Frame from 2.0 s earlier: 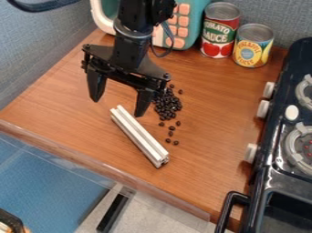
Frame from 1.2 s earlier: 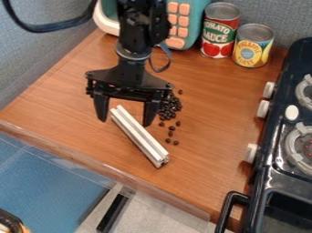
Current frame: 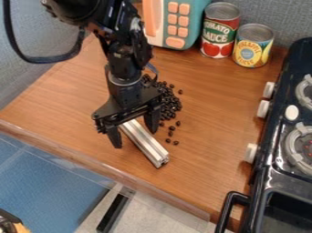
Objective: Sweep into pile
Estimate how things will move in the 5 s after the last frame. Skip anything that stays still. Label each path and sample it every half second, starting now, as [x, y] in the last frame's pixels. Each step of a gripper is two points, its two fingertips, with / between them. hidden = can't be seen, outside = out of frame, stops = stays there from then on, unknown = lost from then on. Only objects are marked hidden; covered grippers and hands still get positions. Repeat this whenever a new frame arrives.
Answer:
silver aluminum bar: [139, 136] [139, 136] [140, 137] [140, 127] [151, 126] [165, 129] [179, 131] [184, 135] [187, 141] [186, 142] [178, 138]
black robot gripper: [118, 148]/[154, 133] [122, 148]/[156, 135] [130, 146]/[151, 137] [132, 135]/[150, 128] [141, 130]/[159, 128] [154, 127]/[170, 132] [167, 125]/[181, 136] [173, 129]/[185, 141] [177, 135]/[190, 147] [175, 136]/[187, 147] [165, 133]/[178, 144]

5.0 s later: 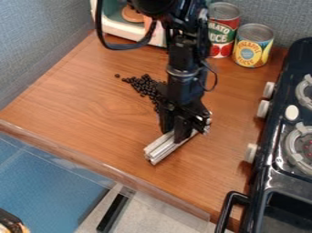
silver aluminum bar: [178, 138] [176, 136] [175, 134] [175, 131] [171, 126] [164, 118] [156, 110] [150, 106] [147, 104] [148, 107] [169, 112]
dark coffee beans: [157, 96] [157, 96] [157, 95] [157, 95] [155, 94] [152, 93] [149, 91] [144, 90] [142, 89] stops
black robot gripper: [165, 133]/[178, 144] [164, 132]/[176, 142] [163, 130]/[175, 140] [162, 127]/[174, 136] [159, 122]/[171, 131] [152, 114]/[164, 123] [145, 107]/[156, 115] [139, 103]/[150, 111] [136, 102]/[147, 109] [137, 104]/[149, 111] [157, 108]/[170, 115]

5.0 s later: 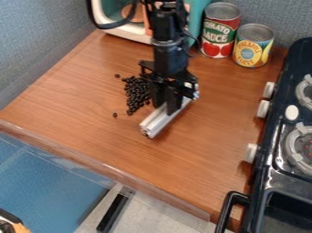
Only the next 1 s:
silver aluminum bar: [169, 112] [180, 120] [182, 122]
black robot gripper: [157, 108]/[170, 115] [169, 119]/[186, 129] [166, 124]/[196, 142]

